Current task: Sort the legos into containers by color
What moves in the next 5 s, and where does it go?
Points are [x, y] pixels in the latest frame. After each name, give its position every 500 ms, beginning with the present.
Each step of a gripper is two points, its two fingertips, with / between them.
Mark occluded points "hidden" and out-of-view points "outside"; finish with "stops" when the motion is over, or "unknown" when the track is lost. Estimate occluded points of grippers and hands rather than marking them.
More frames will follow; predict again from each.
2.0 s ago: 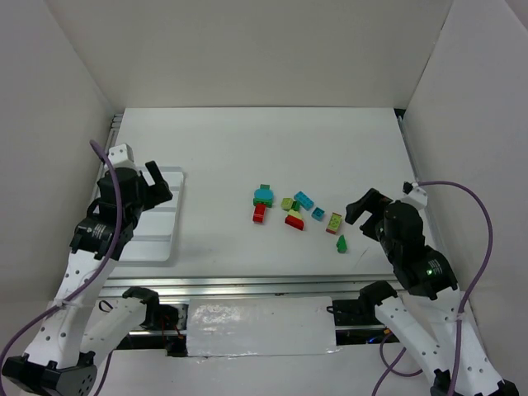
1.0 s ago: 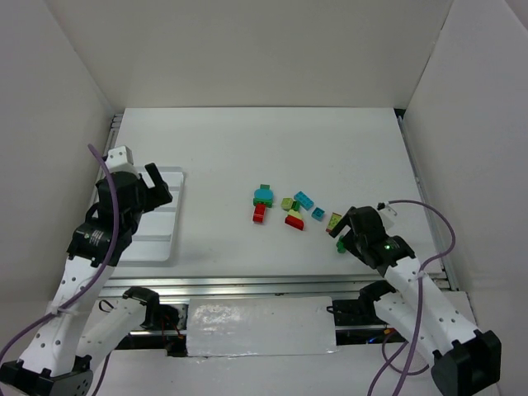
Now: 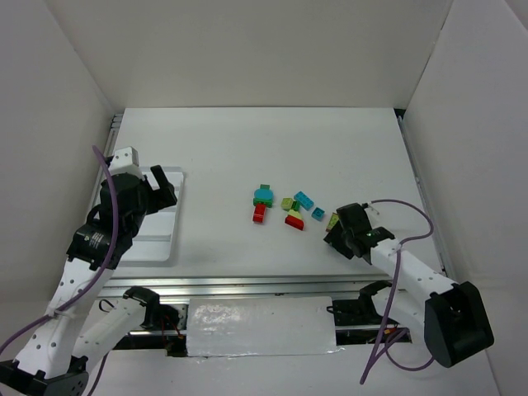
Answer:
green sloped brick: hidden [333, 241] [331, 242] [304, 240] [261, 238] [238, 229] [236, 228] [221, 219] [175, 190] [149, 175] [153, 174]
robot's left gripper: [141, 193]/[172, 185] [142, 193]/[172, 185] [142, 193]/[173, 186] [147, 193]/[177, 187] [212, 213]/[229, 206] [227, 224]/[240, 216] [238, 225]/[244, 221] [228, 219]/[236, 216] [159, 187]/[167, 179] [138, 175]/[143, 166] [139, 179]/[149, 160]
robot's right gripper: [327, 240]/[339, 249] [330, 239]/[337, 243] [327, 239]/[335, 244] [312, 239]/[319, 242] [256, 248]/[261, 244] [235, 238]/[240, 233] [235, 237]/[240, 232] [226, 235]/[247, 219] [246, 238]/[267, 224] [261, 245]/[282, 232] [267, 254]/[287, 240]

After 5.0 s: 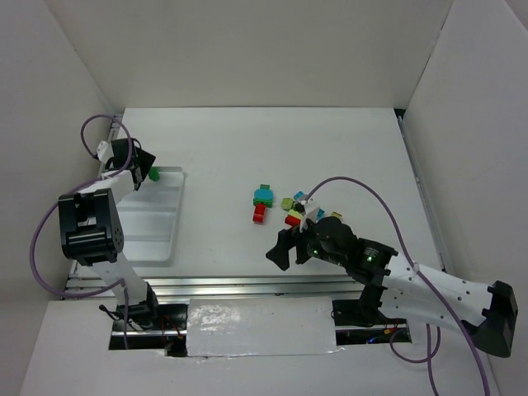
lime square brick: [287, 204] [287, 204] [287, 204] [287, 204] [284, 203] [283, 205] [276, 202] [283, 210] [291, 214] stops
green oblong brick: [295, 206] [295, 206] [295, 206] [295, 206] [291, 206] [289, 209] [282, 205] [289, 212] [296, 215] stops
robot's left gripper: [139, 179]/[149, 160] [133, 164]/[146, 141] [155, 181]/[177, 170] [165, 189]/[187, 182] [167, 189]/[189, 183] [167, 190]/[189, 183] [211, 192]/[229, 197] [231, 178]/[247, 200] [285, 189]/[294, 219] [287, 192]/[295, 220] [289, 202]/[294, 223]
robot's right gripper: [267, 254]/[287, 240] [283, 210]/[308, 213] [280, 204]/[302, 211] [281, 201]/[301, 211] [283, 199]/[296, 206] [282, 202]/[294, 208] [273, 197]/[286, 201] [280, 204]/[293, 206] [286, 209]/[299, 211] stops

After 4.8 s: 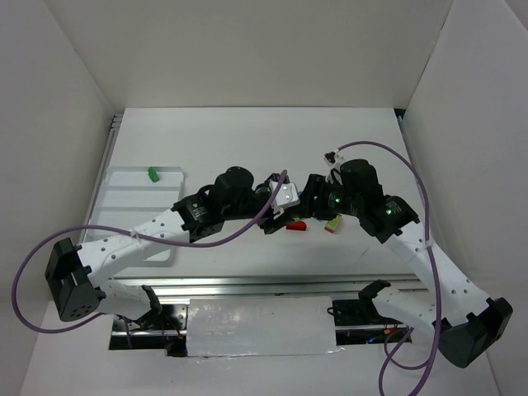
lime square brick: [295, 215] [294, 215] [294, 208] [296, 210] [292, 216] [279, 209] [246, 177] hidden hidden [154, 197] [155, 197]
green oblong brick: [299, 216] [300, 216] [302, 210] [307, 214] [302, 219] [298, 222] [294, 218] [294, 212] [294, 210] [292, 212] [287, 211]
robot's left gripper: [289, 198]/[295, 221] [290, 209]/[293, 221] [292, 205]/[295, 215] [297, 213]/[297, 222] [292, 223]/[291, 232] [290, 224]/[289, 233] [268, 200]/[268, 209] [168, 161]/[177, 156] [145, 190]/[152, 182] [150, 203]/[157, 195] [142, 202]/[158, 182]
robot's right gripper: [288, 210]/[300, 211] [288, 209]/[300, 210] [293, 212]/[309, 203] [295, 223]/[306, 204] [294, 229]/[299, 208] [294, 226]/[295, 217] [290, 228]/[291, 219] [294, 207]/[300, 203] [294, 209]/[299, 205] [292, 210]/[297, 207] [287, 211]/[293, 208]

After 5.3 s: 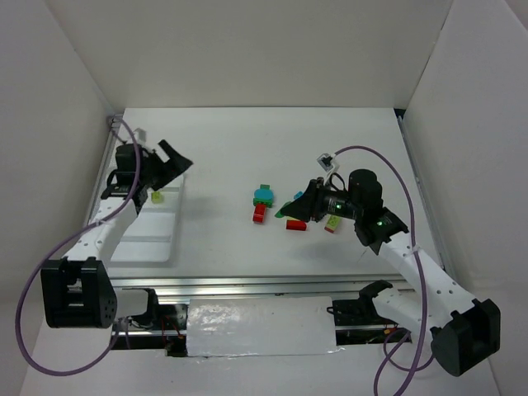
green oblong brick: [283, 210] [284, 215] [287, 217] [277, 203] [195, 156] hidden [170, 177] stops
robot's left gripper: [173, 175]/[191, 162] [274, 207]/[276, 223] [287, 223]/[285, 234] [283, 201]/[284, 207] [185, 168]/[193, 163] [165, 176]/[173, 171] [155, 185]/[175, 171] [153, 165]/[175, 150] [160, 180]/[187, 176] [166, 196]/[192, 194] [165, 196]/[191, 194]
robot's right gripper: [281, 210]/[286, 208] [283, 214]/[284, 210] [285, 220]/[285, 214] [284, 214]/[291, 203] [293, 199]/[308, 198] [292, 202]/[308, 200] [290, 204]/[305, 202] [288, 200]/[308, 205] [262, 192]/[288, 198] [253, 194]/[277, 198] [255, 195]/[274, 198]

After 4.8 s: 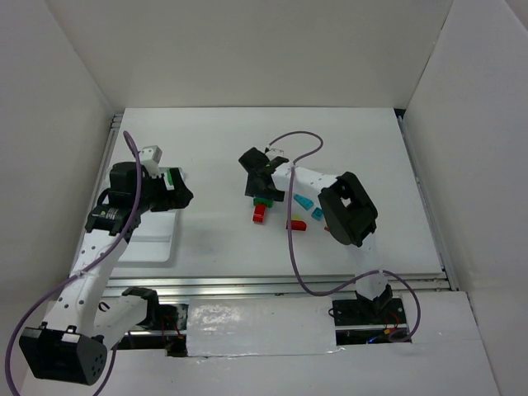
small green square brick: hidden hidden [254, 177] [240, 211] hidden hidden [234, 200] [234, 200] [234, 199] [227, 190] [177, 178]
teal oval brick: [263, 195] hidden [262, 185] [246, 219] hidden hidden [244, 208] [244, 209] [243, 208] [257, 209] [268, 214]
green flat plate: [262, 203] [261, 194] [262, 194] [252, 225] [251, 229] [252, 225] [253, 217] [254, 214] [253, 213] [267, 213] [278, 218]
robot's left gripper: [166, 196]/[192, 194] [164, 197]/[190, 192] [190, 186]/[208, 180] [225, 201]/[235, 197] [235, 214]/[244, 211] [239, 214]/[244, 212] [240, 201]/[244, 202] [238, 200]/[239, 205] [239, 199]/[240, 204] [234, 192]/[236, 197] [166, 159]/[174, 153]
robot's right gripper: [255, 196]/[275, 199] [253, 188]/[271, 188] [252, 190]/[270, 183] [242, 229]/[253, 212] [237, 230]/[248, 211] [233, 231]/[249, 206] [272, 205]/[287, 192] [262, 212]/[263, 204] [245, 215]/[244, 210] [256, 217]/[255, 211] [268, 219]/[270, 213]

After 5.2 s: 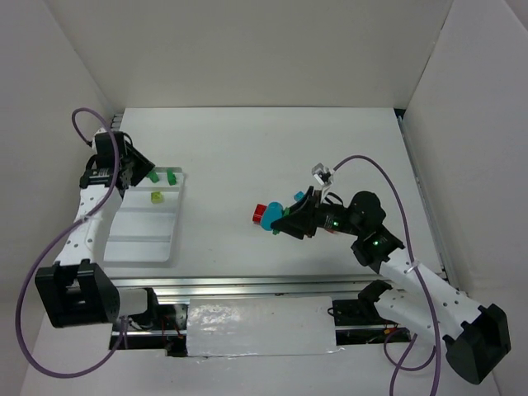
small green square brick: [149, 173] [136, 176] [140, 177] hidden [140, 177] [140, 177] [140, 177] [140, 177] hidden hidden [140, 177]
teal oval brick: [271, 216] [276, 222] [273, 222] [270, 222] [269, 228] [270, 232] [270, 237] [262, 227] [221, 202] [160, 201] [158, 213]
green flat plate: [281, 221] [285, 227] [282, 226] [279, 226] [278, 231] [280, 235] [280, 240] [281, 243] [283, 247] [283, 237] [284, 237]
robot's left gripper: [144, 172]/[151, 164] [128, 183]/[133, 175] [128, 187]/[140, 165] [209, 156]/[228, 151] [269, 219]/[271, 235] [273, 225]/[274, 232] [274, 229]/[274, 237] [270, 227]/[269, 235] [222, 173]/[229, 176] [149, 206]/[156, 197] [144, 218]/[150, 209]
robot's right gripper: [271, 223]/[274, 217] [275, 229]/[278, 223] [274, 229]/[277, 223] [268, 228]/[271, 223] [269, 235]/[269, 230] [271, 239]/[270, 232] [274, 242]/[273, 234] [275, 244]/[273, 235] [275, 245]/[275, 237] [277, 238]/[279, 231] [277, 238]/[279, 231]

